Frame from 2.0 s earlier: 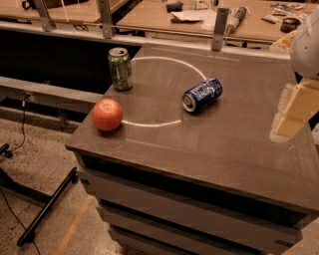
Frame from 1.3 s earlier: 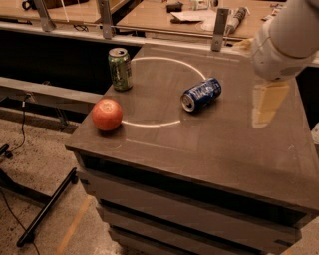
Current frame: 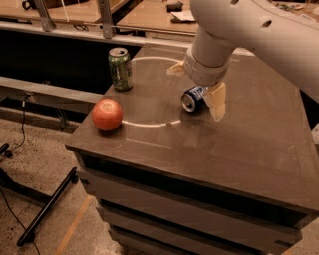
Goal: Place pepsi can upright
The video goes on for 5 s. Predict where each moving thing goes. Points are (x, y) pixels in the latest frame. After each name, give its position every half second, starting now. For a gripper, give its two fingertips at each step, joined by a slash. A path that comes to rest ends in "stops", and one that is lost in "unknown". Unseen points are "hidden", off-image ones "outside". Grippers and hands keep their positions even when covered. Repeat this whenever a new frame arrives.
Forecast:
blue Pepsi can: (201, 95) (201, 95) (201, 95) (202, 95) (201, 95) (201, 94) (198, 93) (197, 87) (203, 79) (209, 75) (211, 74)
robot gripper: (167, 72)/(218, 120) (162, 75)/(214, 119) (162, 78)/(215, 120) (162, 83)/(215, 120) (165, 87)/(211, 117) (170, 92)/(204, 113) (174, 96)/(197, 110) (171, 87)/(197, 105) (178, 75)/(202, 97) (185, 67)/(206, 92) (187, 64)/(206, 92)

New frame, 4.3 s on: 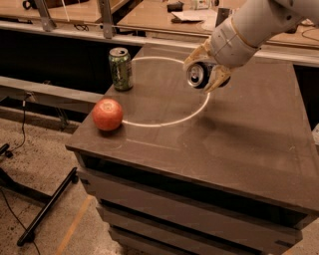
blue Pepsi can: (208, 75) (211, 74) (210, 72) (209, 70) (207, 67) (203, 77) (198, 88) (194, 90) (186, 98) (177, 107) (168, 113)
robot gripper: (184, 68)/(205, 93) (187, 65)/(206, 92) (187, 59)/(203, 88) (186, 51)/(198, 82) (185, 43)/(193, 77) (185, 51)/(189, 83) (185, 59)/(184, 89) (183, 61)/(180, 90) (177, 69)/(173, 97) (168, 78)/(164, 106) (161, 85)/(156, 114)

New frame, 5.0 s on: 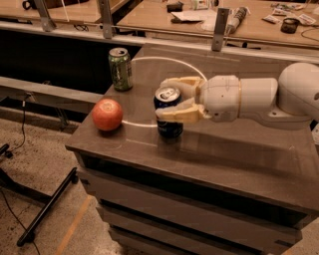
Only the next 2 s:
blue Pepsi can: (168, 113) (167, 118) stops
robot gripper: (161, 85)/(156, 114) (162, 88)/(155, 124) (171, 83)/(167, 131) (184, 73)/(184, 136) (197, 64)/(202, 141)

